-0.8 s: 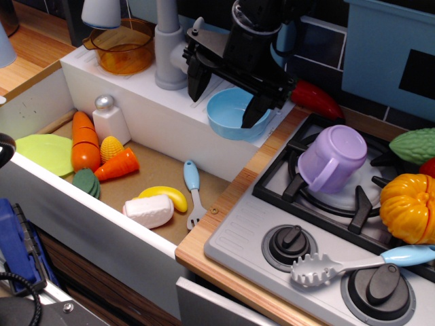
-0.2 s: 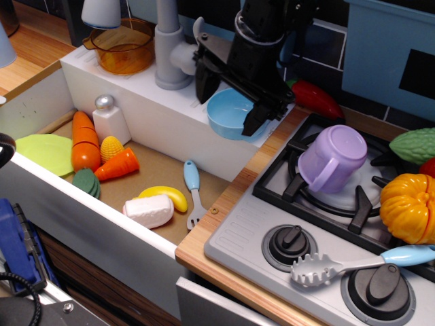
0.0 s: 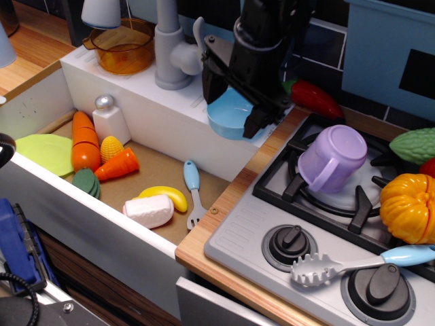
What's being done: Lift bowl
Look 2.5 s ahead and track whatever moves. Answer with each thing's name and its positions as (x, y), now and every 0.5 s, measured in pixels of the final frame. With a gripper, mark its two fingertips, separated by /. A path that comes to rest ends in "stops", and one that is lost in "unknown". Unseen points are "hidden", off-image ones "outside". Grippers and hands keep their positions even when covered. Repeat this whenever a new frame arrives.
light blue bowl: (239, 114) (236, 119) (232, 117) (226, 104) (221, 92) (216, 81)
black robot gripper: (209, 103)/(247, 138) (208, 119)/(242, 151) (210, 123)/(239, 153) (217, 112)/(239, 138) (224, 100)/(239, 122) (230, 91)/(239, 110)

